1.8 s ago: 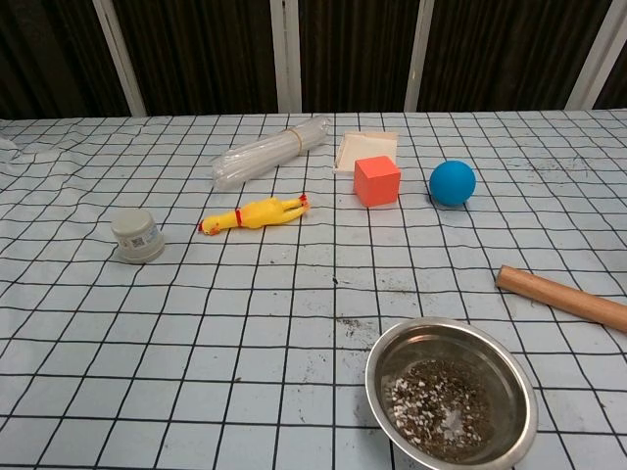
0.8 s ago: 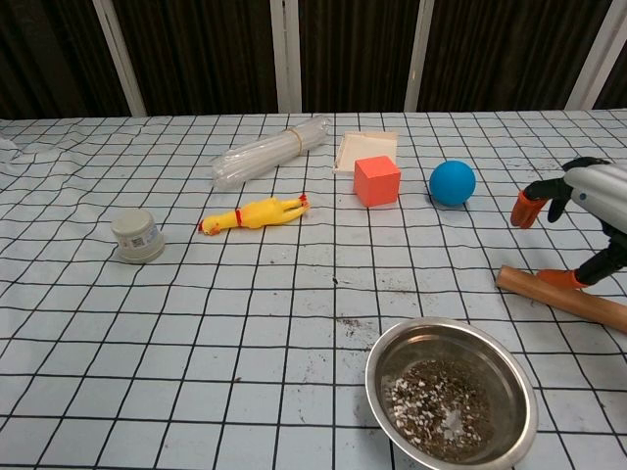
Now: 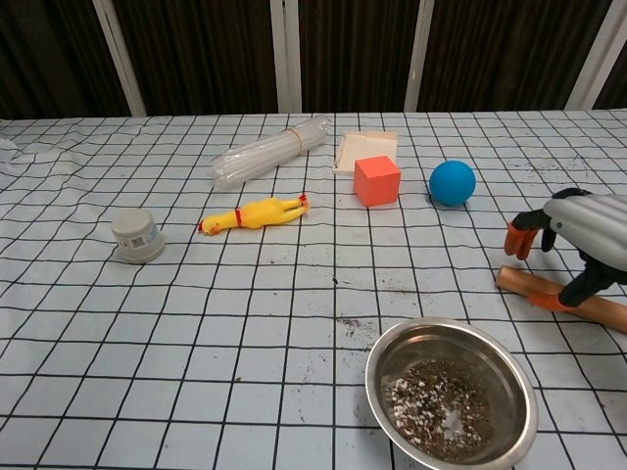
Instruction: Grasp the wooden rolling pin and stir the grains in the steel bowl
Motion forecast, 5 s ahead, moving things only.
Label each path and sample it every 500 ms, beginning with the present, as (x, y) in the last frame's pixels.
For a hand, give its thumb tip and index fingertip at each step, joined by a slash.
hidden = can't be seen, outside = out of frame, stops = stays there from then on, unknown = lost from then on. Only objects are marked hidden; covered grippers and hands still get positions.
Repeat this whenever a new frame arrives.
wooden rolling pin: (584, 304) (584, 304) (583, 299) (581, 295) (578, 294) (568, 274) (567, 231) (539, 169) (535, 136) (562, 144) (553, 172)
right robot hand: (529, 297)/(508, 253) (530, 302)/(515, 264) (527, 298)/(516, 269) (522, 292)/(511, 268) (516, 290)/(506, 266) (508, 264)/(497, 239) (517, 185)/(510, 152) (529, 93)/(506, 104) (551, 46)/(513, 70) (608, 33)/(549, 59) (603, 82)/(538, 96)

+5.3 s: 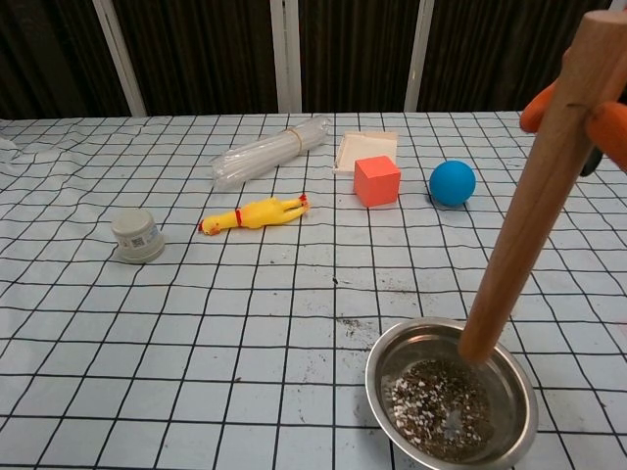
wooden rolling pin: (541, 190) (505, 241) (478, 282) (491, 239) (474, 283) (501, 197) (582, 105) (610, 146) (599, 262) (580, 295) (580, 295)
right robot hand: (590, 119)/(524, 125) (535, 184)/(480, 183) (495, 234)/(453, 226) (514, 191)/(465, 187) (489, 240)/(447, 231) (523, 150)/(470, 148) (600, 38)/(562, 39) (597, 155)/(585, 116) (570, 261)/(545, 218) (567, 265)/(512, 150) outside

